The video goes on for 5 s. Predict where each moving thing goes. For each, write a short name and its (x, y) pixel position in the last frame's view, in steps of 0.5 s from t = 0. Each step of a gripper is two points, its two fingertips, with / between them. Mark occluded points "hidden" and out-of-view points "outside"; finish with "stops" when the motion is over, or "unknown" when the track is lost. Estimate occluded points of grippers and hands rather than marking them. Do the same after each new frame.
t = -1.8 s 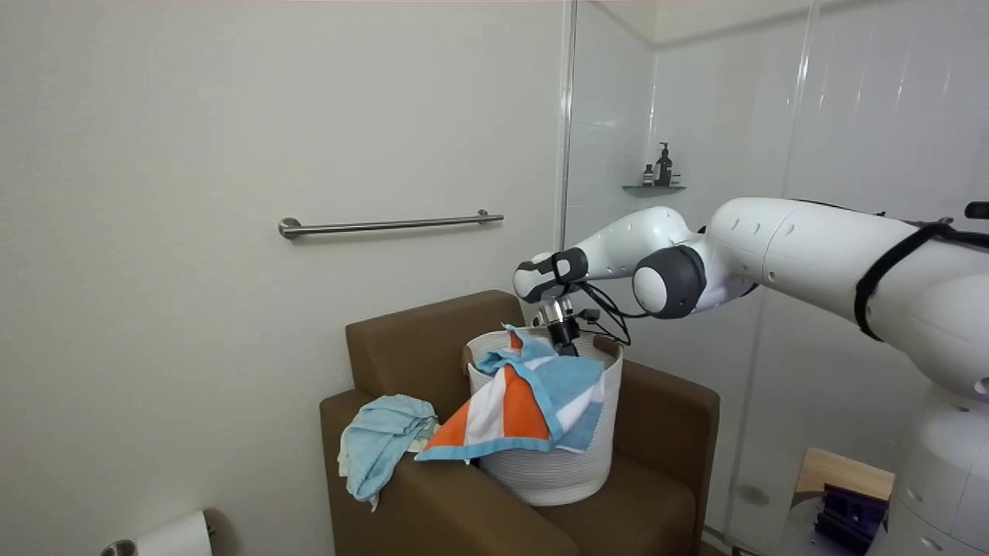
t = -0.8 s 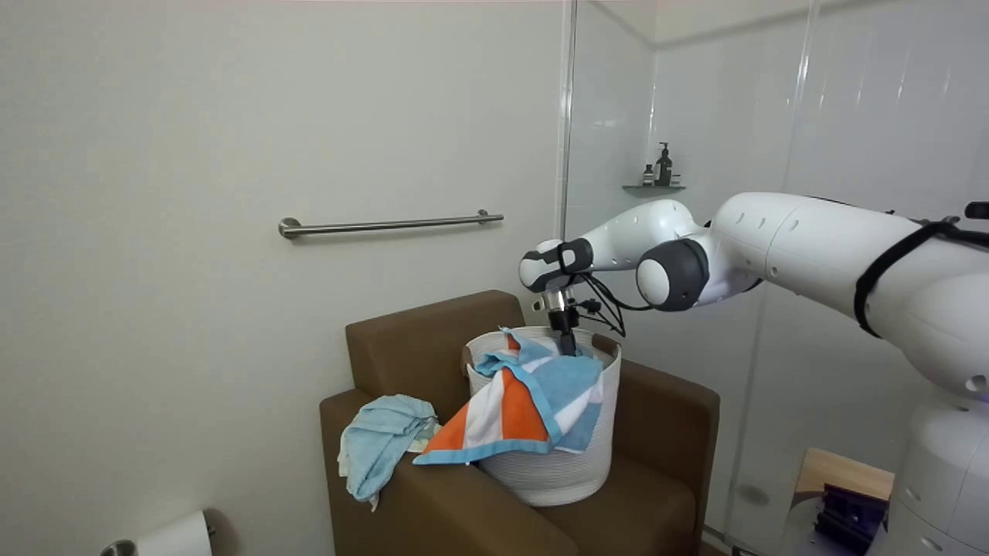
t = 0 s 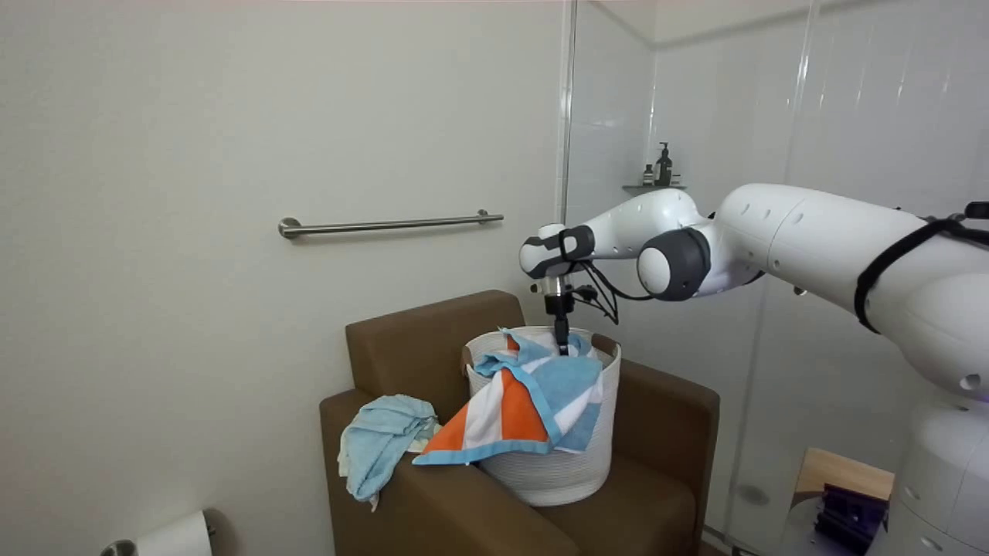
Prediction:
gripper: (567, 351)/(566, 359) (556, 337)/(555, 345) (548, 327)/(546, 337) (543, 320)/(541, 329) (543, 318)/(540, 329) (547, 324)/(544, 335) (571, 357)/(569, 367) (576, 363)/(574, 373) (576, 363)/(574, 374) (577, 358)/(575, 369) (573, 340)/(570, 351)

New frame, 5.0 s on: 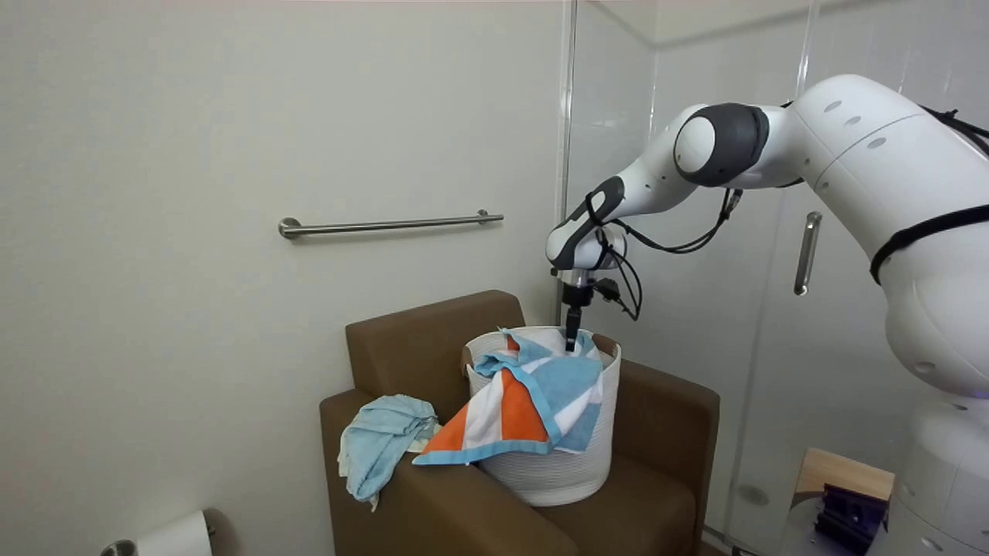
gripper: (573, 340)/(570, 351) (565, 322)/(562, 335) (558, 308)/(554, 322) (551, 298)/(547, 313) (550, 299)/(545, 313) (551, 306)/(546, 320) (555, 307)/(549, 321) (554, 308)/(548, 322) (549, 315)/(544, 329) (556, 312)/(552, 328) (566, 306)/(565, 324)

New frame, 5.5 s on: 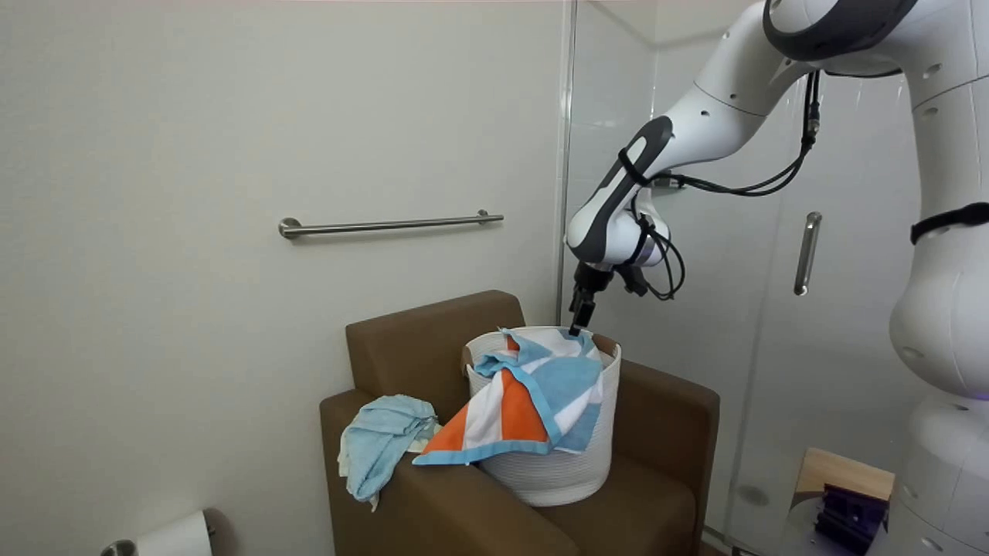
gripper: (572, 313)/(572, 334) (570, 322)/(573, 346) (568, 324)/(574, 350) (562, 325)/(569, 352) (544, 335)/(553, 362) (540, 340)/(548, 367) (540, 342)/(548, 368) (540, 345)/(549, 371) (543, 337)/(553, 364) (551, 340)/(563, 367) (551, 362)/(565, 389)

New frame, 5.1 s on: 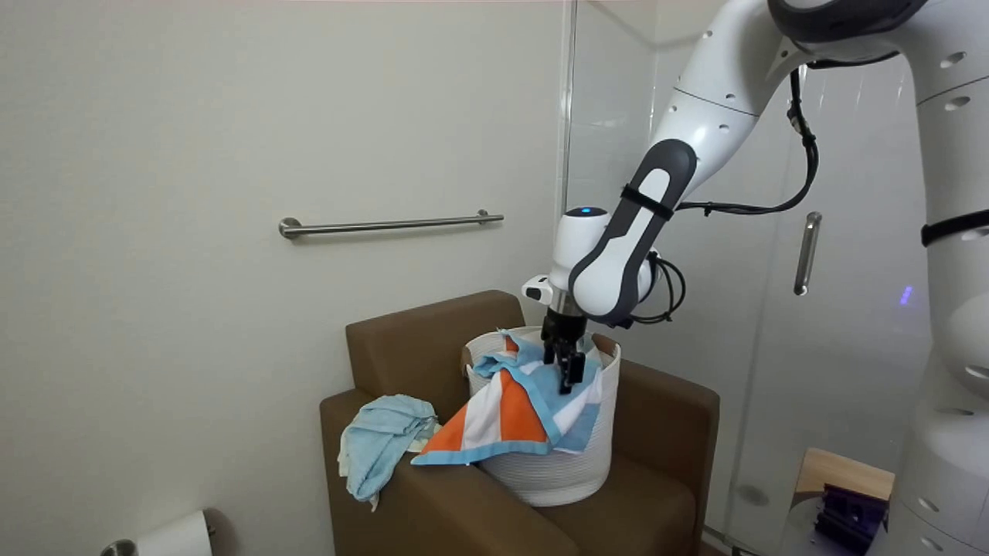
blue, orange and white striped towel: (522, 403) (522, 402) (521, 398) (522, 392) (529, 366) (533, 338) (534, 320) (534, 319) (535, 328) (536, 338) (534, 344)
gripper: (549, 365)/(564, 392) (545, 366)/(558, 392) (544, 374)/(551, 388) (545, 372)/(550, 381) (551, 349)/(554, 358) (559, 317)/(561, 324) (555, 290)/(554, 297) (553, 286)/(552, 291) (550, 295)/(549, 301) (556, 310)/(554, 315) (559, 332)/(558, 337)

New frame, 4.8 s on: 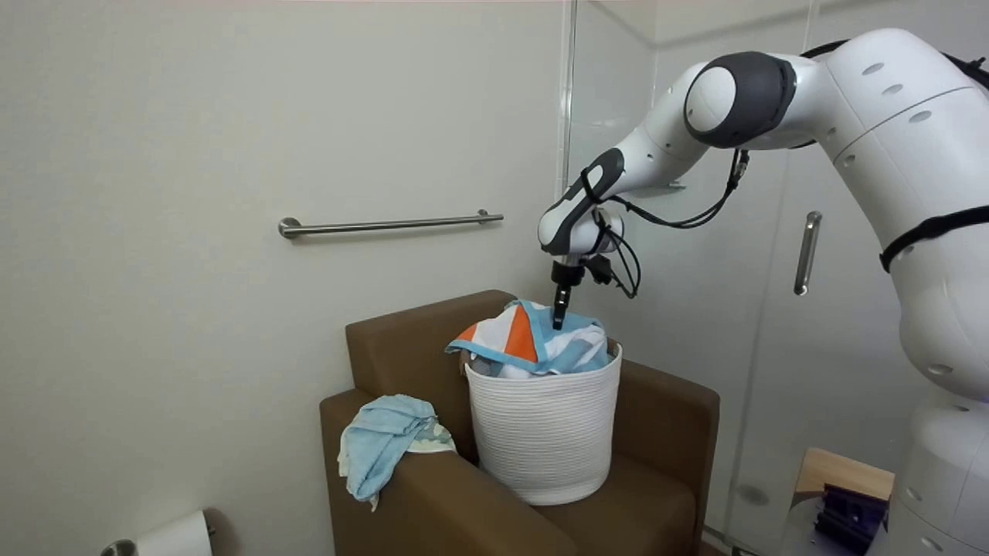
gripper: (558, 323)/(557, 329) (558, 343)/(557, 349) (559, 356)/(558, 361) (559, 357)/(557, 362) (558, 357)/(556, 362) (557, 357)/(555, 365) (558, 353)/(554, 367) (555, 341)/(552, 356) (554, 326)/(552, 343) (550, 311)/(549, 327) (530, 304)/(529, 321)

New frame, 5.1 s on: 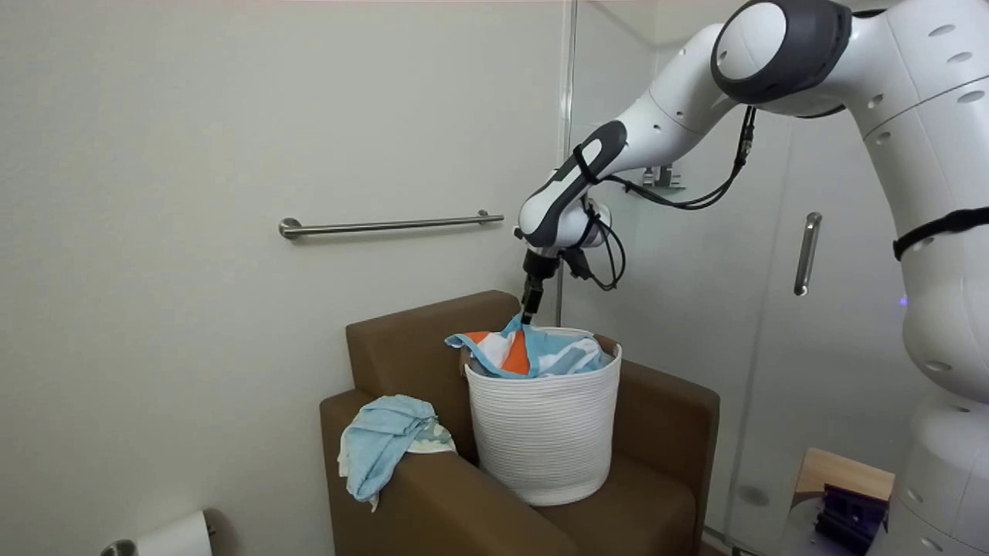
gripper: (526, 305)/(525, 322) (505, 311)/(506, 330) (481, 322)/(485, 343) (466, 329)/(471, 351) (452, 341)/(459, 364) (437, 352)/(445, 375) (418, 362)/(428, 386) (409, 370)/(420, 394) (405, 379)/(416, 403) (408, 393)/(418, 418) (415, 397)/(425, 421)

